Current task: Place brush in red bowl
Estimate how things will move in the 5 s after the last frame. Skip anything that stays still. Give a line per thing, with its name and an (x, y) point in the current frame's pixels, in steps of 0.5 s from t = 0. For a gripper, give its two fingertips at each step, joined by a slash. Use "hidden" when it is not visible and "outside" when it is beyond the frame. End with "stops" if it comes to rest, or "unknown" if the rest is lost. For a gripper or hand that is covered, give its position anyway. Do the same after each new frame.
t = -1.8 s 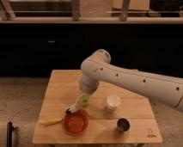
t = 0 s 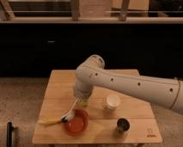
white dish brush: (74, 106) (73, 108) (72, 109) (73, 111) (74, 113) (75, 114) (76, 115) (75, 116) (72, 117) (77, 116) (82, 115)
robot's right gripper: (77, 101)/(75, 100) (75, 102)/(74, 101) (74, 104)/(73, 103) (75, 106)/(74, 105) (76, 109)/(74, 108) (76, 111)/(75, 110) (77, 111)/(76, 110) (75, 112)/(74, 111) (73, 113)/(72, 112) (77, 119)/(70, 110) (82, 123)/(69, 105)

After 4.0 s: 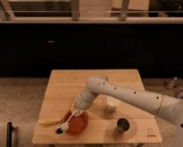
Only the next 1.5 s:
white dish brush: (72, 117) (77, 116) (82, 115) (87, 115)
robot's right gripper: (73, 113)/(72, 112) (77, 119)/(70, 110) (82, 123)/(69, 105) (82, 123)/(69, 106)

